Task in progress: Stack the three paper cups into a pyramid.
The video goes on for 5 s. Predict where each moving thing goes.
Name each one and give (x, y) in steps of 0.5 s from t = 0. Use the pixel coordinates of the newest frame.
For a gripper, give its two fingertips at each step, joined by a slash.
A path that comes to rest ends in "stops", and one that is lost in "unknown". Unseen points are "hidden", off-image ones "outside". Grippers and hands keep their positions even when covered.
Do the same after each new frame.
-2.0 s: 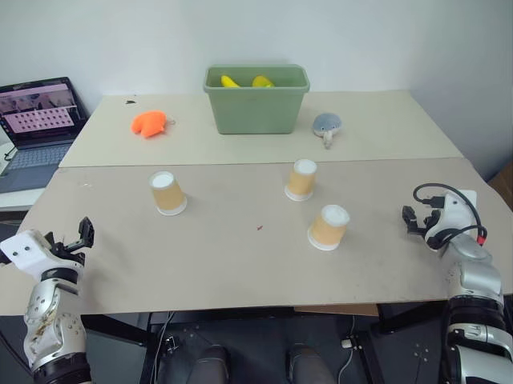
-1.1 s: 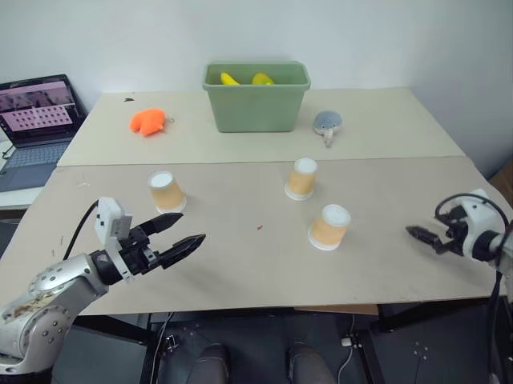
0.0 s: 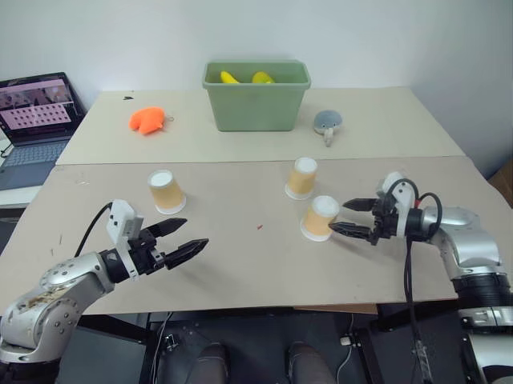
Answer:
tan paper cup: (319, 218) (318, 214) (316, 210) (312, 212) (306, 209) (239, 191) (228, 201) (227, 203) (222, 203) stops
tan paper cup: (301, 179) (301, 179) (301, 179) (301, 179) (299, 178) (299, 178) (299, 178) (298, 177) (294, 177) (294, 177) (293, 172)
left gripper: (188, 219)/(209, 239) (187, 218)/(208, 238) (187, 219)/(208, 238) (186, 219)/(208, 238) (185, 222)/(208, 241) (184, 224)/(208, 242) (179, 227)/(204, 245) (180, 225)/(205, 242) (185, 219)/(209, 236) (187, 218)/(210, 234) (180, 217)/(205, 233)
right gripper: (328, 226)/(342, 205) (317, 219)/(332, 198) (313, 212)/(327, 192) (305, 207)/(319, 190) (300, 203)/(311, 186) (226, 187)/(239, 165) (212, 197)/(225, 178) (229, 190)/(245, 171) (289, 212)/(313, 198) (291, 172)/(309, 161) (282, 159)/(301, 149)

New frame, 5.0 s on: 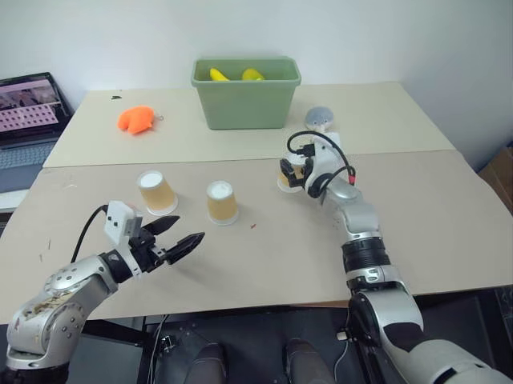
tan paper cup: (293, 172) (292, 171) (273, 157) (258, 195) (248, 208) (248, 206) stops
tan paper cup: (159, 193) (159, 193) (159, 193) (159, 193) (159, 193) (159, 193) (162, 192) (163, 191) (164, 190) (182, 172) (199, 153)
left gripper: (180, 217)/(205, 233) (176, 219)/(201, 234) (177, 221)/(203, 237) (177, 220)/(204, 237) (172, 222)/(199, 238) (172, 221)/(199, 237) (103, 206)/(143, 209) (127, 188)/(161, 195) (149, 170)/(178, 180) (167, 148)/(193, 159) (184, 125)/(207, 137)
right gripper: (282, 159)/(301, 149) (283, 159)/(298, 150) (263, 149)/(284, 134) (249, 190)/(265, 172) (238, 205)/(252, 185) (238, 198)/(252, 176) (244, 169)/(254, 138) (250, 166)/(262, 135) (256, 164)/(269, 133) (258, 162)/(273, 134) (260, 159)/(278, 135)

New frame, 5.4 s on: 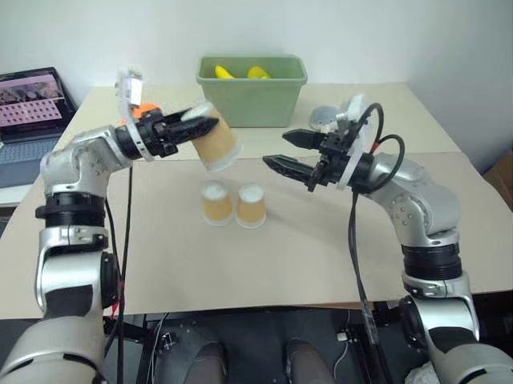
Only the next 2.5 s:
tan paper cup: (213, 138) (225, 151) (229, 159) (232, 166) stops
left gripper: (198, 107)/(219, 120) (216, 121)/(236, 141) (223, 130)/(242, 155) (230, 139)/(248, 169) (236, 133)/(248, 158) (236, 112)/(244, 136)
right gripper: (262, 158)/(282, 135) (267, 157)/(287, 137) (269, 157)/(291, 138) stops

